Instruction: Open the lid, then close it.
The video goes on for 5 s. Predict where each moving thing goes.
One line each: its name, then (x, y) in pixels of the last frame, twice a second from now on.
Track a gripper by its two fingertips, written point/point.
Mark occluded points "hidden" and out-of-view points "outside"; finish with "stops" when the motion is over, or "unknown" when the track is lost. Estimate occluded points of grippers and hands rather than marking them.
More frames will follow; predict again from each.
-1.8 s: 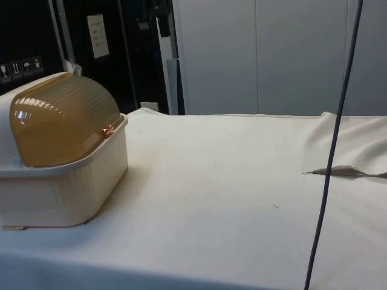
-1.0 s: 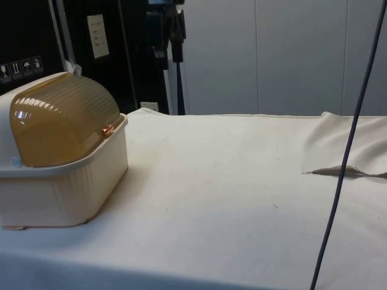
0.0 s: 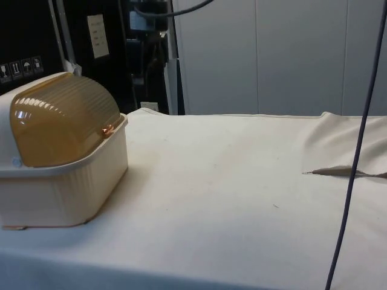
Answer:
translucent amber lid: (63, 119) (63, 119) (63, 119) (63, 119) (63, 119) (63, 119) (63, 119) (62, 119) (61, 118) (58, 117) (54, 115)
black robot gripper: (140, 97)/(158, 87) (133, 109)/(151, 100) (132, 119)/(146, 107) (125, 127)/(140, 114) (118, 135)/(134, 121) (114, 140)/(128, 127) (116, 139)/(122, 133) (115, 137)/(118, 134) (111, 136)/(114, 134) (108, 130)/(111, 128) (103, 122)/(106, 121)

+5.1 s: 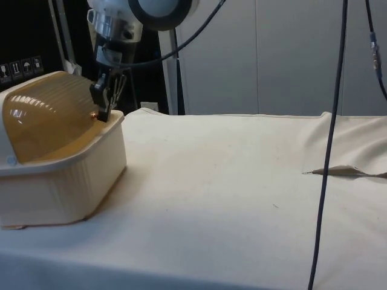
translucent amber lid: (53, 114) (49, 112) (47, 110) (45, 109) (43, 107) stops
black robot gripper: (102, 121)/(105, 119) (95, 111)/(98, 109) (84, 101)/(87, 99) (73, 92)/(76, 90) (63, 81)/(66, 79) (55, 63)/(58, 62) (52, 44)/(55, 43) (58, 27)/(61, 26) (71, 26)/(75, 25) (75, 25)/(78, 24) (68, 21)/(71, 20)

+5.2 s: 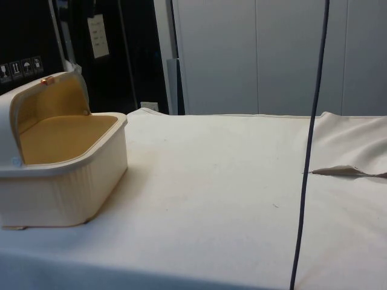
translucent amber lid: (41, 108) (41, 108) (41, 108) (41, 108) (41, 108) (41, 108) (41, 108) (41, 108) (43, 107) (48, 108) (52, 110)
black robot gripper: (64, 19)/(67, 18) (43, 21)/(46, 20) (29, 25)/(32, 24) (33, 28)/(36, 27) (33, 42)/(36, 41) (30, 59)/(33, 58) (28, 72)/(31, 71) (32, 79)/(35, 77) (41, 81)/(44, 80) (55, 86)/(58, 84) (71, 93)/(74, 91)

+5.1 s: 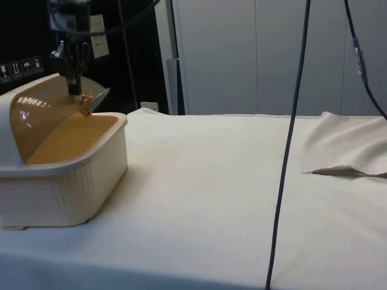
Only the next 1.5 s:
translucent amber lid: (53, 111) (63, 119) stops
black robot gripper: (74, 94)/(77, 92) (93, 101)/(96, 99) (99, 90)/(102, 88) (105, 78)/(108, 77)

